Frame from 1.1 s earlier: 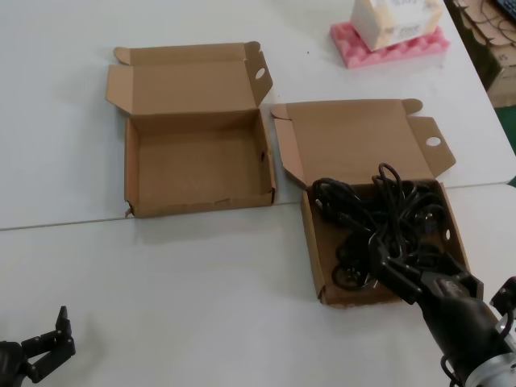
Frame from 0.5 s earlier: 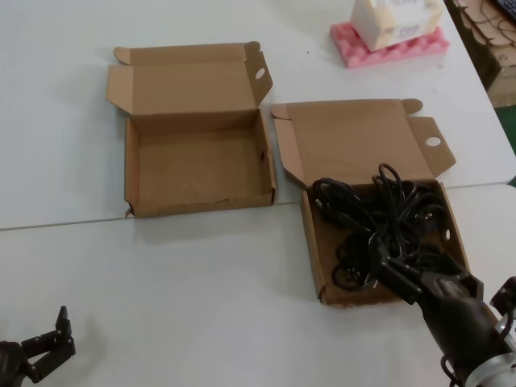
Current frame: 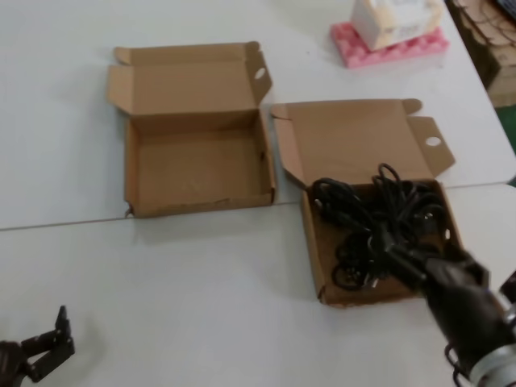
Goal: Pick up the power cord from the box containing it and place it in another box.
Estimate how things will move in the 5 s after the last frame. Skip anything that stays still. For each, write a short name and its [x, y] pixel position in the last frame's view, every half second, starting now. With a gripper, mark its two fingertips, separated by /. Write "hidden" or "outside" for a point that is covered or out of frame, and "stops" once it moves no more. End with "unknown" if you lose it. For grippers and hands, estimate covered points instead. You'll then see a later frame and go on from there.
black power cord: [390, 219] [390, 219] [390, 219] [390, 219] [388, 217] [386, 215] [372, 192] [349, 155] [276, 153] [217, 152] [217, 152]
robot's left gripper: outside/[89, 292] [3, 291]/[85, 289] [16, 285]/[76, 284] [35, 280]/[60, 280] [43, 279]/[53, 279] stops
robot's right gripper: [385, 222]/[455, 236] [341, 220]/[423, 201] [365, 253]/[442, 232] [370, 257]/[434, 240] [376, 252]/[412, 242] [388, 248]/[406, 243] [401, 234]/[412, 231] [360, 173]/[372, 169] [235, 147]/[244, 140] [239, 157]/[243, 148] [242, 151]/[247, 138]

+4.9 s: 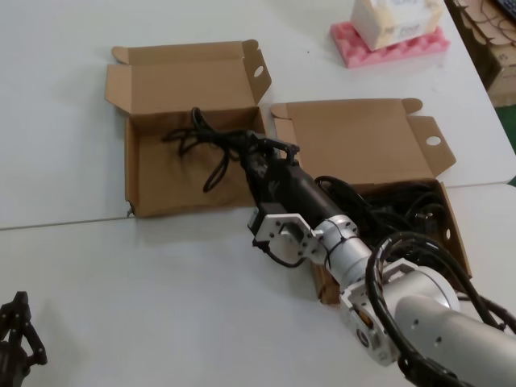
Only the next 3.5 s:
black power cord: [216, 151] [219, 157] [220, 159] stops
robot's left gripper: [44, 279]/[52, 279] [44, 279]/[52, 279] [44, 279]/[52, 279] [44, 279]/[52, 279] [37, 280]/[59, 280] [23, 283]/[70, 282] [5, 290]/[84, 288] outside/[88, 292]
robot's right gripper: [242, 148]/[246, 137] [252, 147]/[270, 119] [254, 96]/[317, 53] [272, 14]/outside [296, 67]/[395, 38] [320, 118]/[409, 102] [344, 166]/[424, 161] [368, 212]/[441, 218]

